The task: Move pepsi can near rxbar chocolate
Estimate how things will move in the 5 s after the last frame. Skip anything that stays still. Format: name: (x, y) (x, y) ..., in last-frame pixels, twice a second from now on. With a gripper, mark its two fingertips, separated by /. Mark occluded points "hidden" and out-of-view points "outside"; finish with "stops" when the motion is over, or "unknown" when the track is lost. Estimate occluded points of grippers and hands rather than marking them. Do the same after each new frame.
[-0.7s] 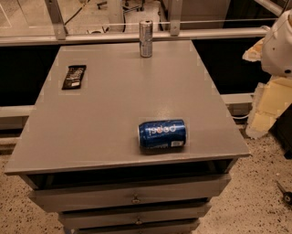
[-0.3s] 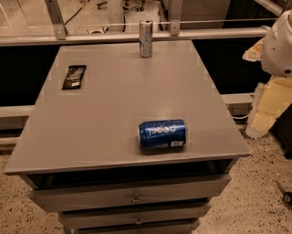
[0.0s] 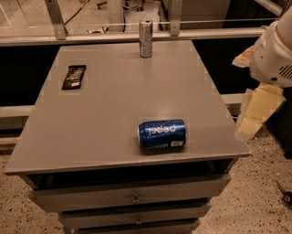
blue pepsi can: (162, 134) (162, 134) (162, 134) (162, 134) (160, 136) (170, 119) (171, 113) (168, 112) (155, 100) (137, 84) (115, 74)
robot gripper: (241, 139)/(233, 63) (214, 149)/(210, 79) (193, 156)/(192, 94) (173, 162)/(175, 107) (163, 154)/(168, 119) (174, 136)/(181, 105) (175, 130)/(183, 99) (172, 129)/(179, 97) (159, 116)/(166, 87) (140, 98)/(147, 73) (120, 88)/(125, 65)

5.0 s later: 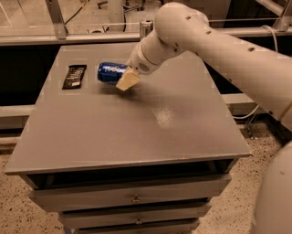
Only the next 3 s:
blue pepsi can: (115, 74) (107, 71) (103, 68) stops
robot gripper: (120, 88)/(125, 65) (111, 84)/(117, 62) (106, 81)/(113, 60) (106, 81)/(112, 60) (103, 84)/(113, 54) (104, 87)/(117, 44) (113, 85)/(129, 34)

